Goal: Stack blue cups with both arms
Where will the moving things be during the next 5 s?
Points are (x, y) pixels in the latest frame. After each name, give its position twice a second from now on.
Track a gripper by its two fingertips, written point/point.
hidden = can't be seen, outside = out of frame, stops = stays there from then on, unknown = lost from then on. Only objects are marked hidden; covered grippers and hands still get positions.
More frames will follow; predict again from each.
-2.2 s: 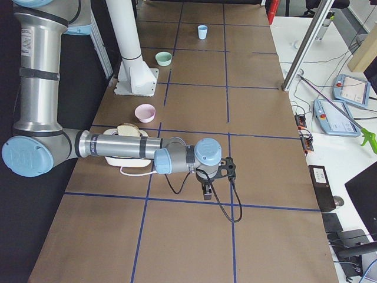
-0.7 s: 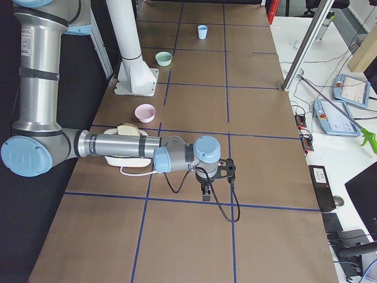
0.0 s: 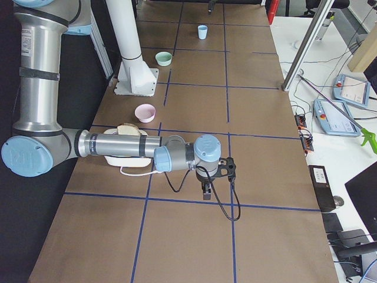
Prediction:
light blue cup: (203, 32) (203, 32) (203, 32) (203, 32) (205, 36) (208, 42) (208, 56) (208, 70) (208, 78) stops
left gripper: (210, 14)/(210, 12) (205, 19)/(205, 17) (202, 24)/(202, 22) (203, 28)/(203, 26) (205, 33)/(205, 31) (208, 39)/(208, 37) (208, 53)/(208, 51) (207, 67)/(207, 66) (207, 75)/(207, 73) stops
right gripper: (207, 199)/(207, 194) (206, 200)/(206, 195) (206, 200)/(206, 195) (206, 200)/(206, 195) (207, 199)/(207, 193) (207, 197)/(207, 192) (209, 194)/(209, 189) (210, 192)/(210, 187) (211, 189)/(211, 184) (210, 184)/(210, 180) (210, 180)/(210, 176)

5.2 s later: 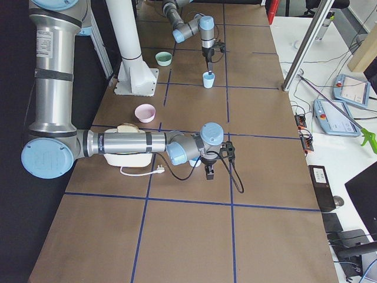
light blue cup: (195, 159) (195, 159) (195, 159) (195, 159) (194, 155) (201, 125) (209, 89) (214, 65) (213, 67) (211, 68) (210, 72)
left gripper: (210, 75)/(210, 72) (210, 73)/(210, 69) (211, 70)/(211, 67) (211, 67)/(211, 64) (214, 59)/(214, 56) (214, 52)/(214, 49) (214, 45)/(214, 42) (213, 41)/(213, 38) (214, 41)/(214, 38) (214, 41)/(214, 38) (216, 38)/(216, 35)
right gripper: (210, 179)/(210, 175) (205, 177)/(205, 173) (199, 176)/(199, 171) (194, 174)/(194, 169) (195, 167)/(195, 163) (202, 134)/(202, 130) (209, 95)/(209, 92) (213, 69)/(214, 66) (211, 70)/(212, 68) (208, 71)/(210, 69) (210, 79)/(212, 76)

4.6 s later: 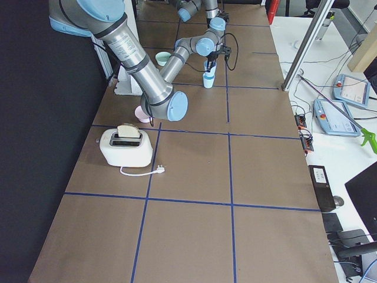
light blue cup: (210, 68) (209, 73) (209, 77) stops
left gripper: (214, 41)/(214, 38) (217, 37)/(217, 34) (220, 32)/(220, 29) outside outside outside outside outside outside outside outside
right gripper: (208, 71)/(210, 69) (211, 81)/(213, 78) (214, 90)/(216, 86) (218, 122)/(220, 119) (221, 162)/(224, 159) (222, 194)/(226, 191) (218, 199)/(223, 196) (218, 200)/(223, 197) stops

